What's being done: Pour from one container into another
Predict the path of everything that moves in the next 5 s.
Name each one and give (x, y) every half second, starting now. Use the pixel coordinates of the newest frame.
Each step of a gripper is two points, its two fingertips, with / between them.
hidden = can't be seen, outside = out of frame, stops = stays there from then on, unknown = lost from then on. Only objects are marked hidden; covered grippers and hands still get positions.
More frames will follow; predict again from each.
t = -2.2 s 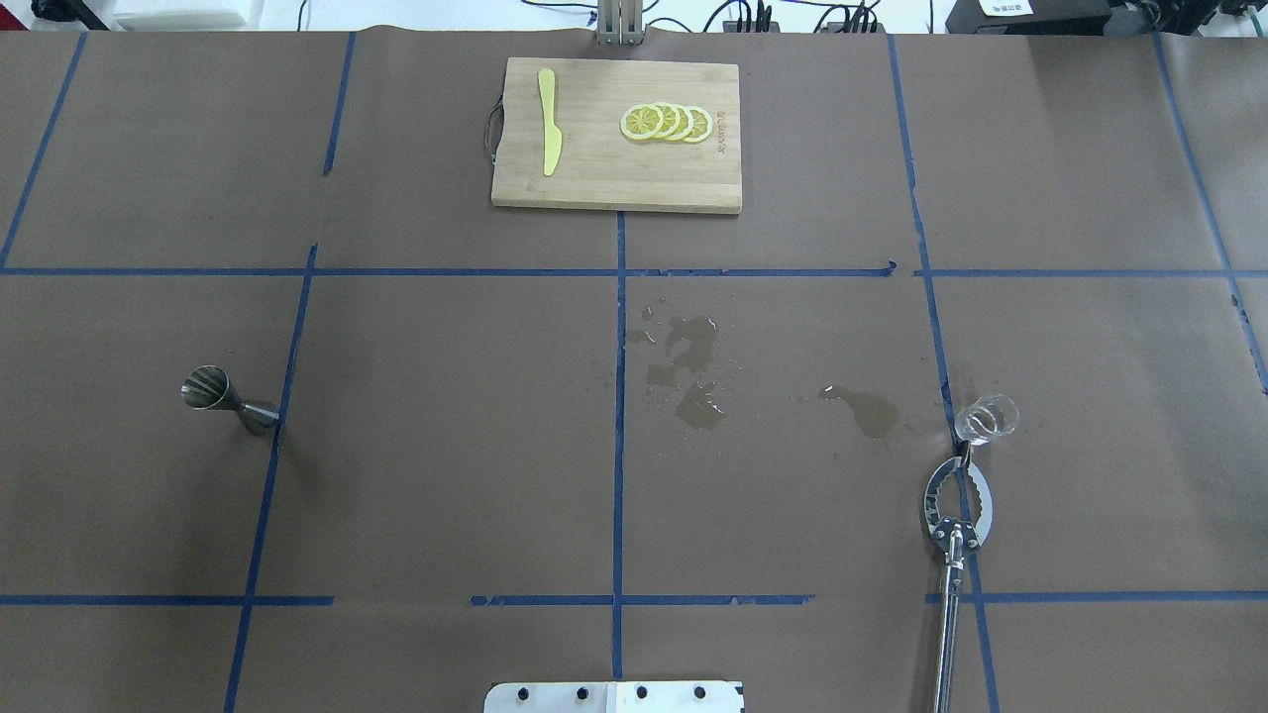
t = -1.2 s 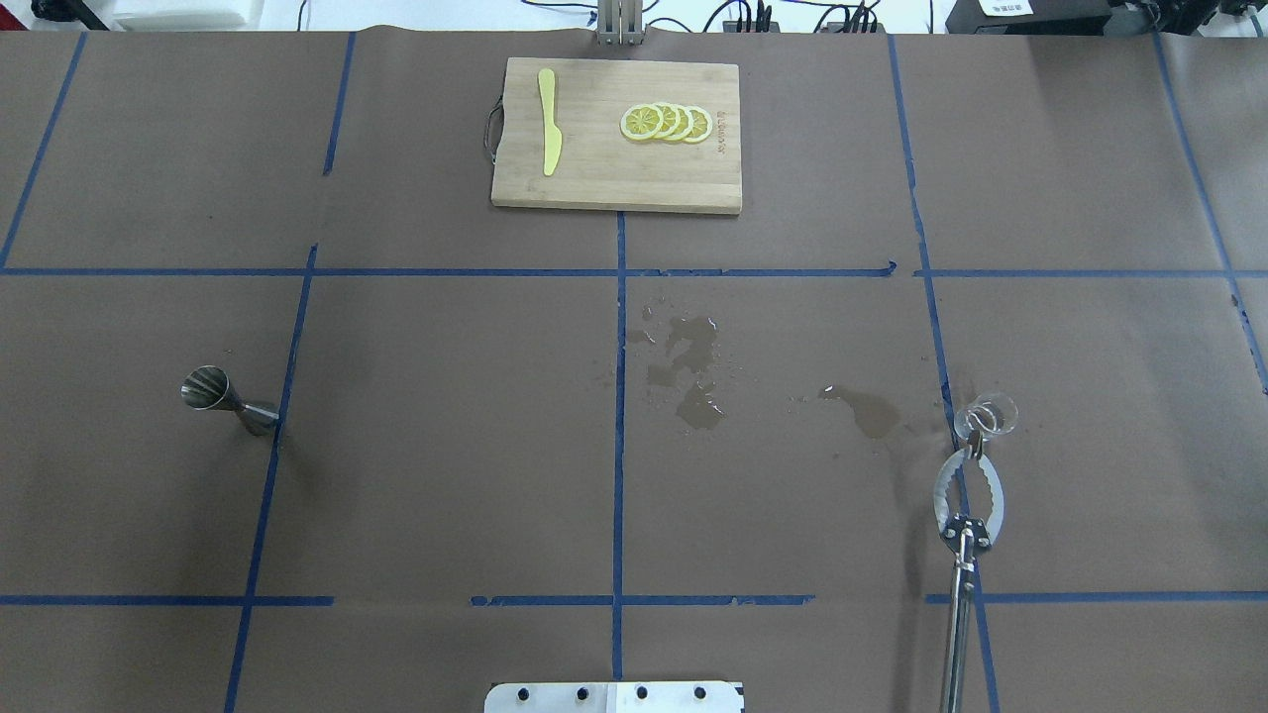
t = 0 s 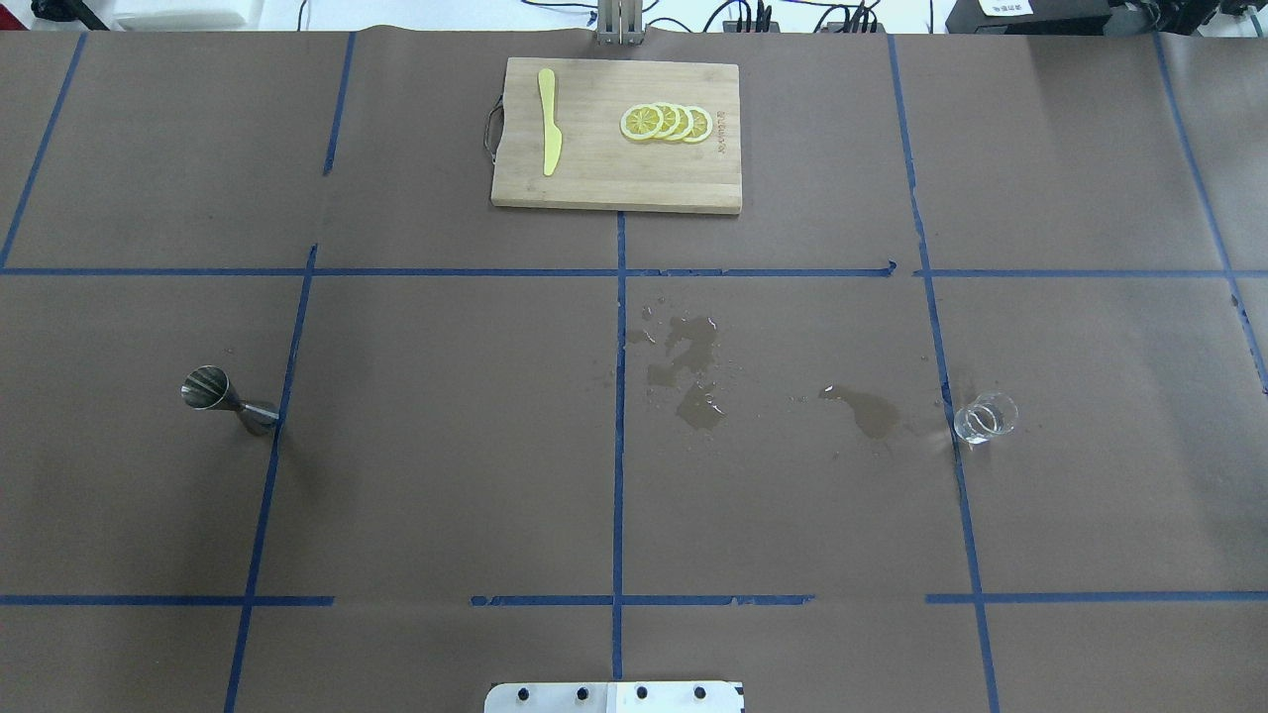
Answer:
robot's left gripper: outside outside outside outside outside/(10, 263) (63, 318)/(120, 341) (57, 383)/(108, 408) (102, 442)/(153, 456) (104, 450)/(161, 465) (158, 445)/(221, 465) (207, 446)/(274, 466)

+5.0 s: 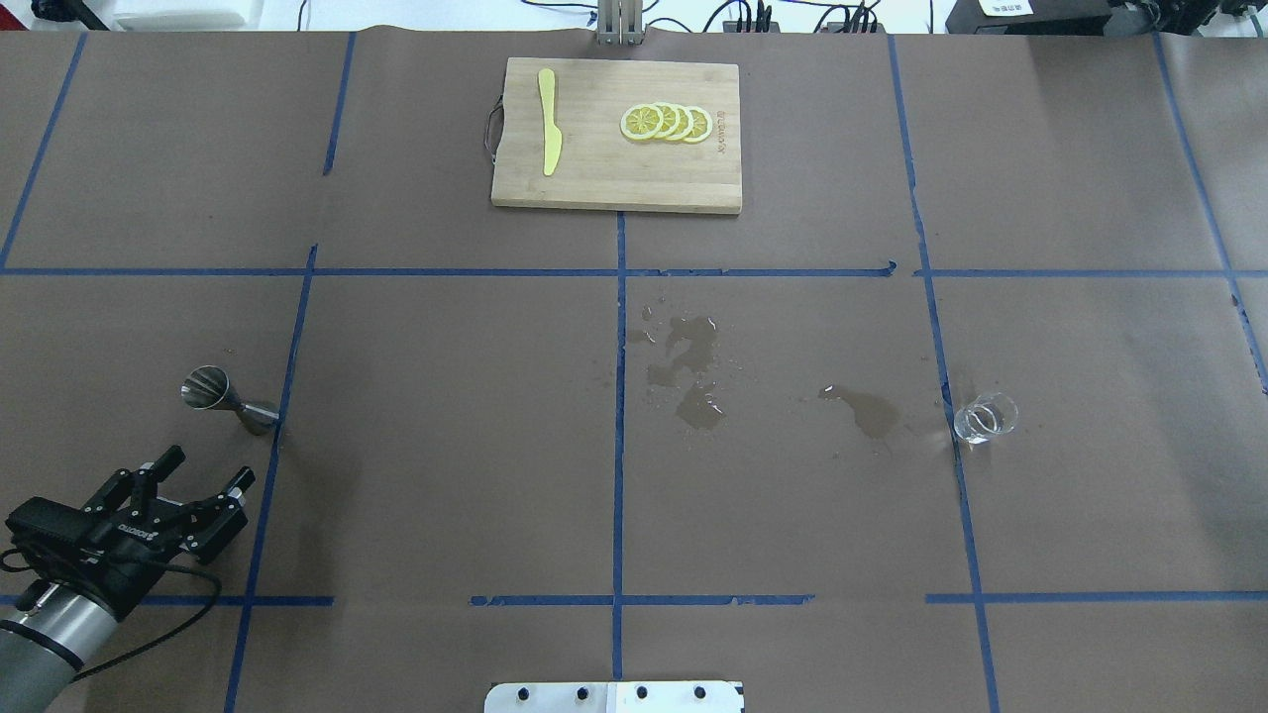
steel double-cone jigger: (226, 398) (226, 398) (226, 398) (226, 398) (226, 398) (226, 398) (226, 398) (229, 398) (234, 387) (239, 367) (269, 336)
robot's left gripper: (206, 447)/(273, 466) (207, 440)/(275, 458) (208, 435)/(278, 451) (195, 409)/(267, 422) (209, 400)/(281, 413) (210, 392)/(278, 403) (216, 389)/(278, 400) (234, 390)/(271, 397) (254, 382)/(271, 385) (257, 355)/(274, 358) (290, 329)/(306, 332)

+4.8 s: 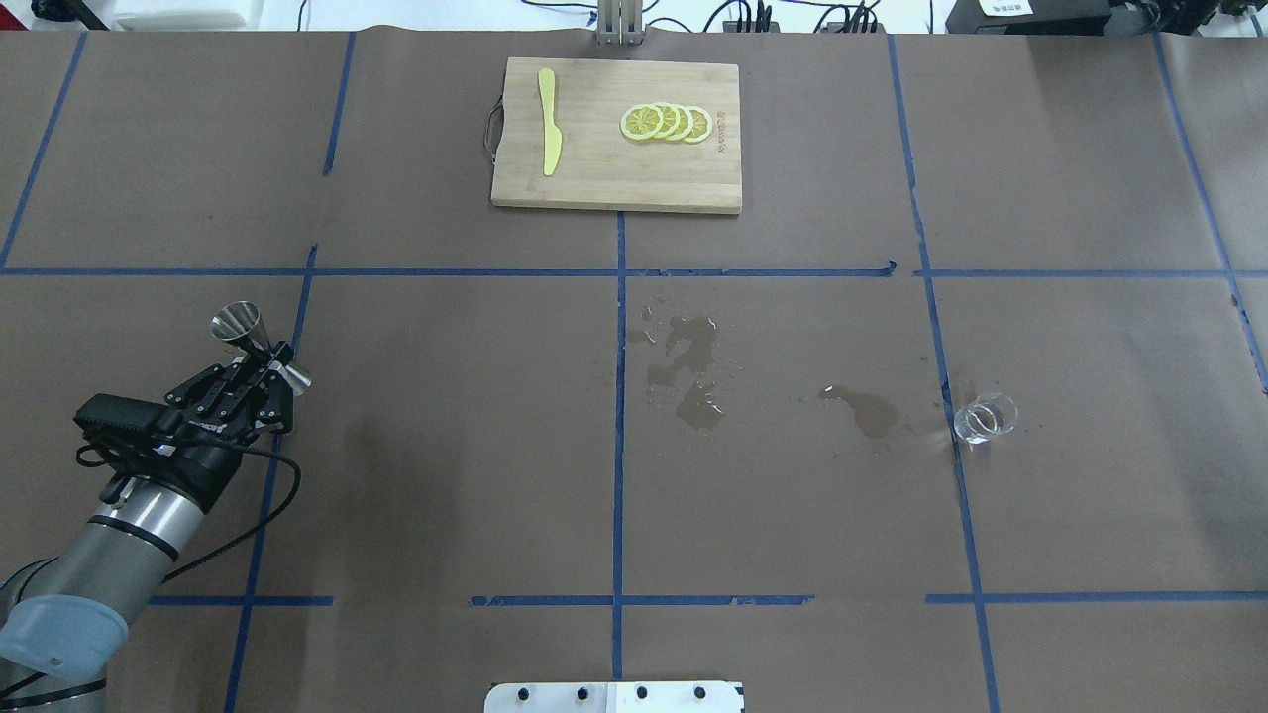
steel double-cone jigger: (258, 345) (289, 322) (297, 315) (296, 297) (296, 289) (297, 281) stops
robot's left gripper: (274, 341)/(290, 344) (310, 316)/(327, 319) (313, 310)/(330, 314) (309, 288)/(326, 292) (314, 281)/(331, 284) stops
robot's right gripper: outside outside (1223, 263)/outside (1159, 344)/(1225, 340) (1083, 391)/(1152, 382) (1025, 439)/(1094, 424) (985, 477)/(1057, 458) (969, 469)/(1042, 453) (964, 438)/(1036, 428) (950, 424)/(1021, 417) (946, 417)/(1016, 411)

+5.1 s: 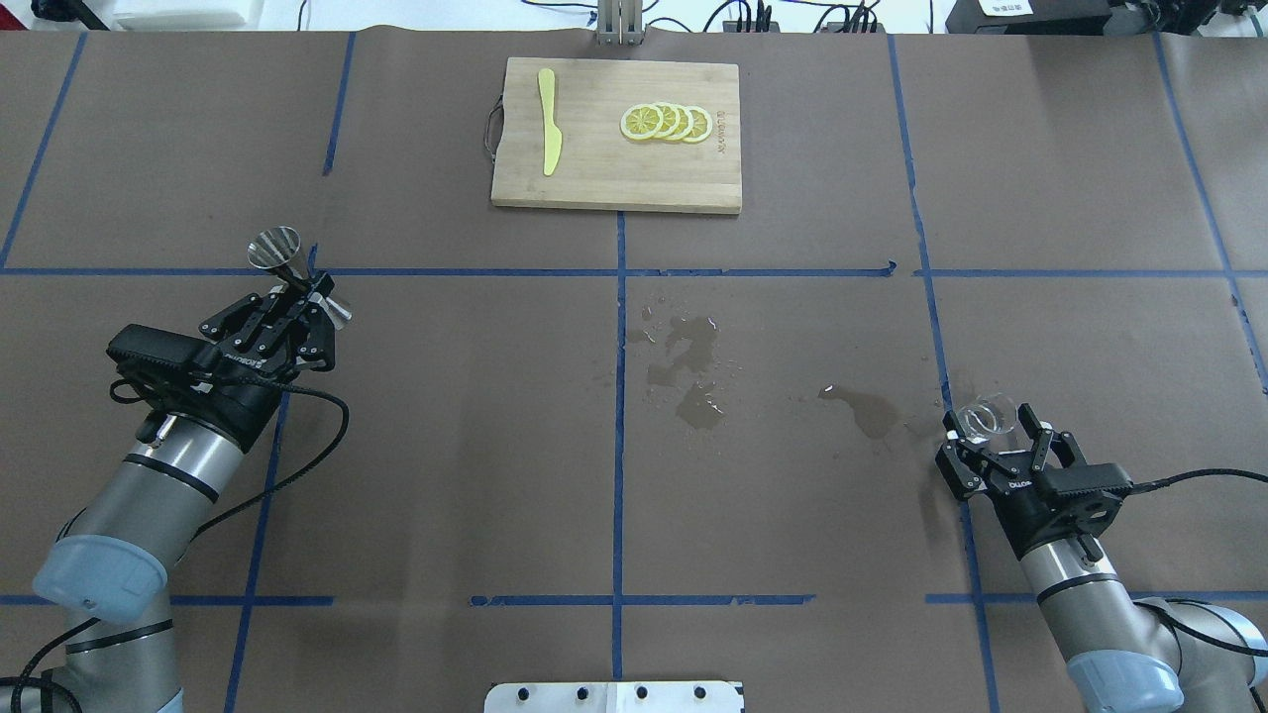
steel double-cone jigger: (295, 277) (293, 275) (293, 274) (293, 273) (293, 272) (293, 271) (293, 270) (302, 271) (327, 269) (410, 262) (445, 257)
small clear glass beaker: (987, 418) (987, 418) (987, 418) (987, 418) (992, 418) (993, 418) (993, 412) (1001, 390) (1001, 376) (967, 362) (930, 347)
robot's left gripper: (312, 271)/(329, 275) (312, 269)/(329, 273) (312, 268)/(329, 271) (312, 267)/(329, 271) (312, 267)/(329, 270) (313, 264)/(329, 268) (313, 263)/(330, 266) (320, 266)/(337, 269) (351, 263)/(368, 266) (423, 260)/(440, 265) (467, 253)/(484, 259)
robot's right gripper: (948, 415)/(1018, 410) (957, 407)/(1020, 403) (954, 410)/(1017, 405) (948, 414)/(1010, 409) (953, 415)/(1005, 410) (958, 415)/(997, 411) (956, 410)/(995, 406) (967, 387)/(1007, 383) (963, 372)/(1004, 368) (931, 358)/(973, 353) (871, 334)/(914, 328)

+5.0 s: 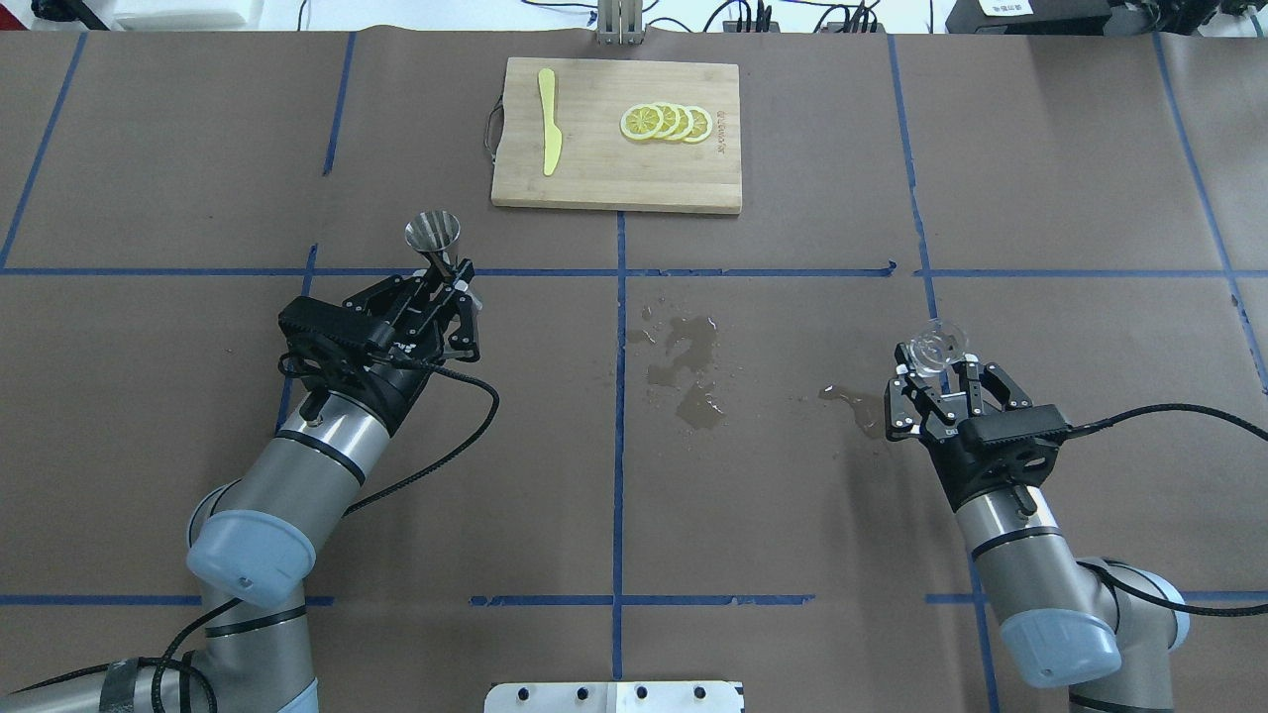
steel double-cone jigger: (442, 259) (496, 224) (529, 210) (565, 210) (608, 209) (619, 214) (637, 229) (640, 238) (644, 245) (647, 250) hidden
small clear glass beaker: (935, 351) (839, 292) (791, 249) (758, 191) (745, 151) (745, 143) (745, 144) (748, 159) (741, 168) (734, 173) (729, 174)
robot's left gripper: (465, 254)/(482, 260) (504, 224)/(522, 230) (546, 208)/(563, 215) (578, 216)/(595, 222) (608, 216)/(624, 223) (625, 226)/(641, 234) (646, 244)/(660, 255) (647, 252)/(661, 263) (656, 261)/(671, 272) (661, 265)/(675, 277) (663, 271)/(677, 282)
robot's right gripper: (875, 336)/(918, 330) (805, 291)/(851, 283) (747, 232)/(796, 223) (731, 185)/(782, 172) (728, 164)/(780, 148) (733, 159)/(784, 139) (733, 165)/(784, 143) (741, 184)/(791, 157) (736, 193)/(784, 163) (731, 198)/(777, 167) (725, 196)/(770, 162)

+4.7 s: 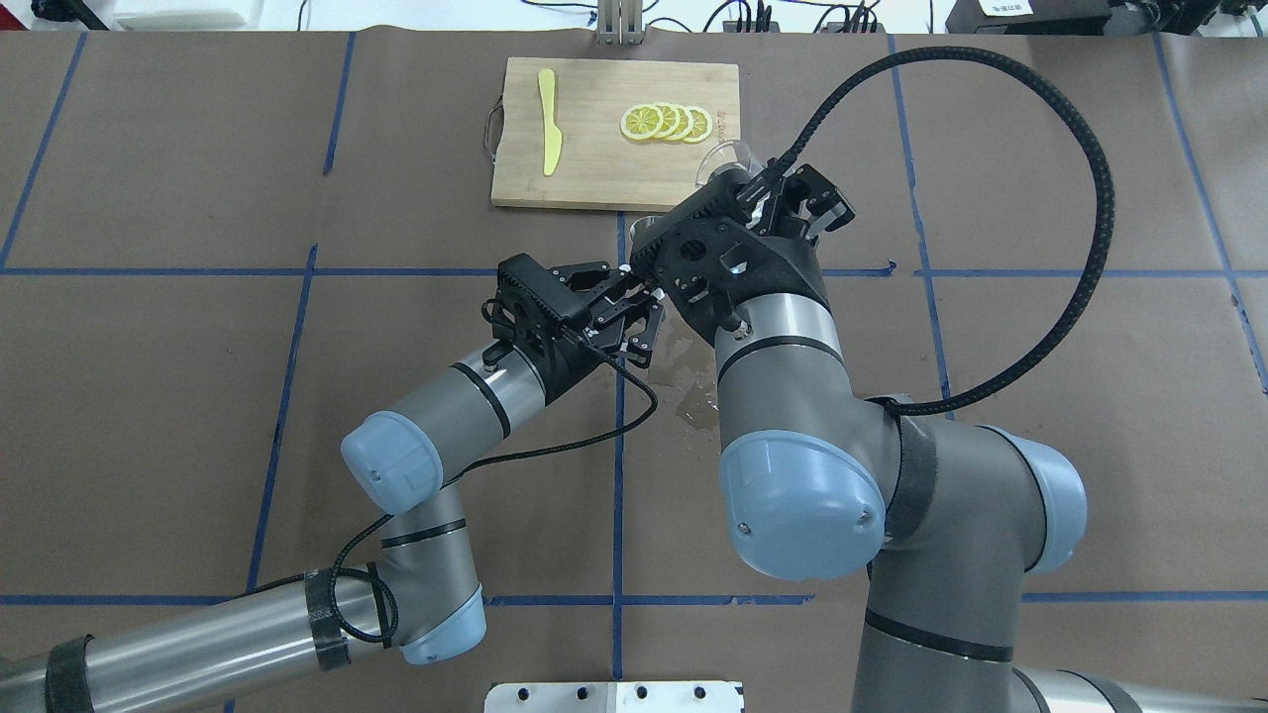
small clear glass beaker: (731, 174) (728, 174) (725, 177) (724, 185) (723, 189) (725, 191) (727, 193) (728, 195) (728, 200) stops
robot's left gripper: (661, 267)/(675, 278) (664, 272)/(678, 283) (674, 274)/(688, 286) (678, 277)/(692, 289) (686, 290)/(700, 302) (689, 290)/(703, 303) stops
robot's right gripper: (728, 197)/(774, 165) (724, 195)/(768, 161) (723, 198)/(765, 162) (723, 201)/(763, 163) (725, 205)/(762, 165) (732, 207)/(767, 166) (739, 211)/(772, 169) (739, 214)/(771, 172) stops

